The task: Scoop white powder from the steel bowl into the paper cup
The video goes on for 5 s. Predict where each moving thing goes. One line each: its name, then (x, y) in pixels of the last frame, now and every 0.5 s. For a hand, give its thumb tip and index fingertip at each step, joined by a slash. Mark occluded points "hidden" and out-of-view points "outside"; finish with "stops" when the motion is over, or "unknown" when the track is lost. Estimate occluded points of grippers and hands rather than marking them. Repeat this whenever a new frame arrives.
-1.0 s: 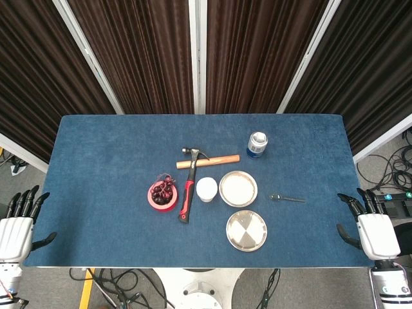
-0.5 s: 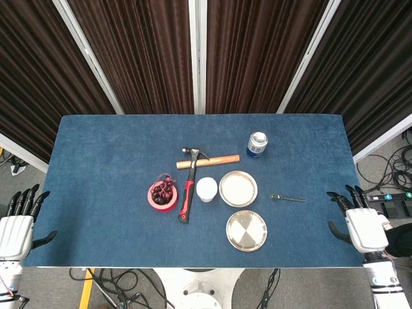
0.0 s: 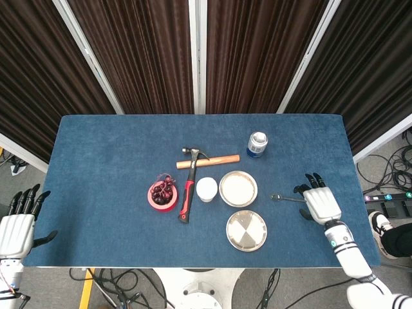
clear plastic spoon: (287, 198) (287, 198) (287, 198) (287, 198) (284, 193) (263, 183) (247, 186) (251, 184) (254, 185) (250, 182) (223, 179)
right robot hand: (300, 210)/(294, 191) (294, 204)/(290, 194) (290, 202)/(287, 195) (288, 201)/(285, 195) (286, 195)/(282, 188) (263, 186)/(258, 180) (247, 187)/(242, 182) (252, 186)/(246, 180) (256, 187)/(250, 181) (254, 185)/(247, 177) (227, 180)/(221, 174)

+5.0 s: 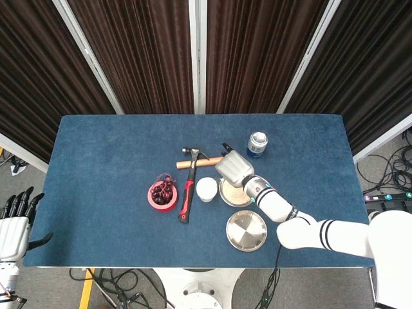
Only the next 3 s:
clear plastic spoon: (223, 179) (216, 176) (214, 176) (217, 177) (228, 190) (245, 216) (250, 229)
right robot hand: (227, 180)/(221, 174) (218, 178)/(212, 173) (218, 176)/(212, 171) (222, 176)/(215, 172) (231, 191)/(224, 183) (243, 216)/(236, 205) (245, 227)/(239, 216)

